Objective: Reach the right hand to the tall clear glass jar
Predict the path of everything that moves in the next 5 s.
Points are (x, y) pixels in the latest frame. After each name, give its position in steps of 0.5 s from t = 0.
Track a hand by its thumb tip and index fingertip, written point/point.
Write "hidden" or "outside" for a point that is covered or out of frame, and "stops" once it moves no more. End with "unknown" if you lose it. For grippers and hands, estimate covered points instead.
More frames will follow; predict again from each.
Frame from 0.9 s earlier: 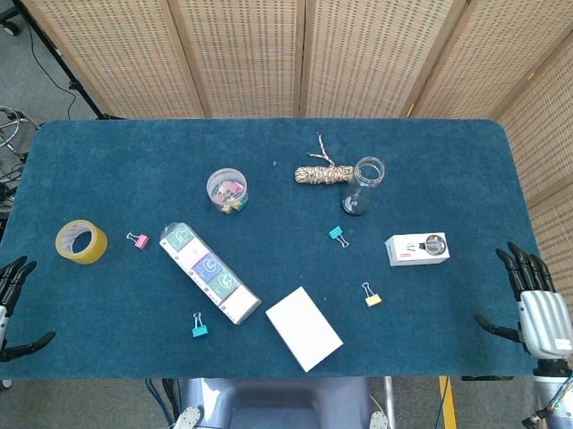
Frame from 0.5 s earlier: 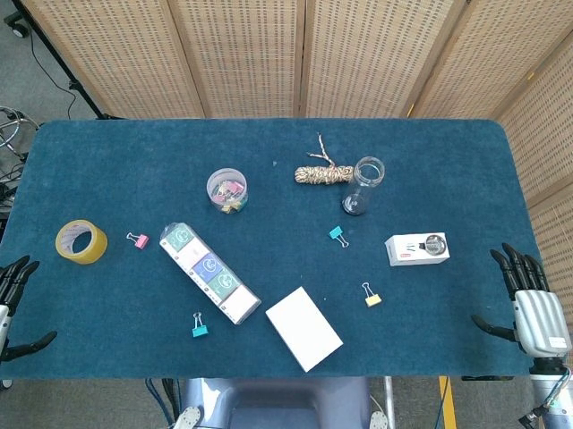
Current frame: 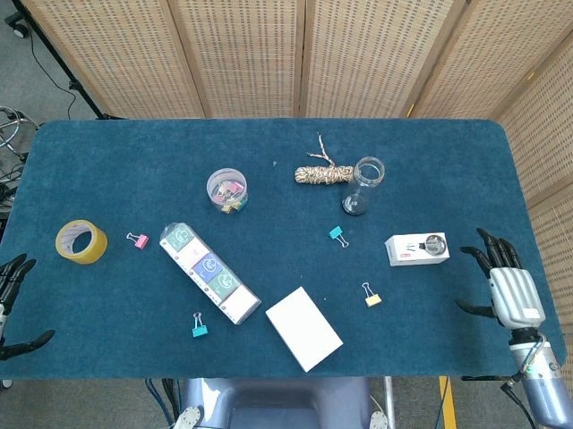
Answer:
small round metal strainer: (435, 244) (435, 244) (435, 244) (435, 244) (435, 244) (435, 244) (434, 238) (425, 199) (394, 170) (381, 165) (375, 165)
left robot hand: (54, 332)/(35, 260) (50, 331)/(30, 259) (47, 328)/(25, 256) (47, 329)/(24, 257) (47, 328)/(25, 257) (47, 327)/(25, 256) (47, 328)/(25, 256) (43, 329)/(21, 257) stops
right robot hand: (456, 301)/(461, 249) (437, 265)/(437, 228) (431, 249)/(434, 230) (434, 249)/(435, 236) (436, 248)/(436, 239) (436, 246)/(436, 239) (435, 240)/(435, 233) (428, 200)/(428, 193) (397, 170)/(396, 163) (382, 164)/(381, 157) (376, 164)/(376, 157)

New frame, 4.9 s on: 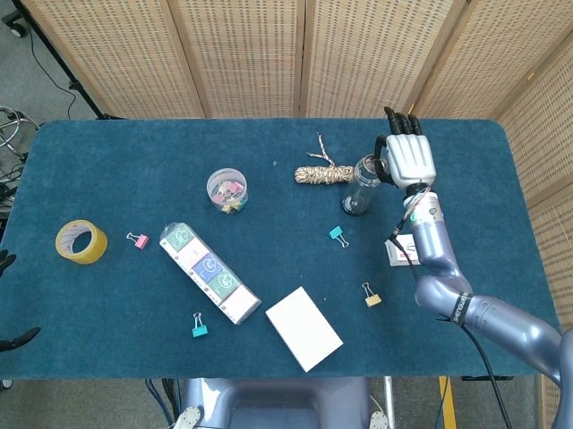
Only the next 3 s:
right robot hand: (377, 164)/(376, 156) (375, 165)/(374, 159) (372, 166)/(372, 160) (372, 168)/(370, 159) (376, 165)/(370, 155) (407, 184)/(400, 157) (454, 265)/(461, 206)

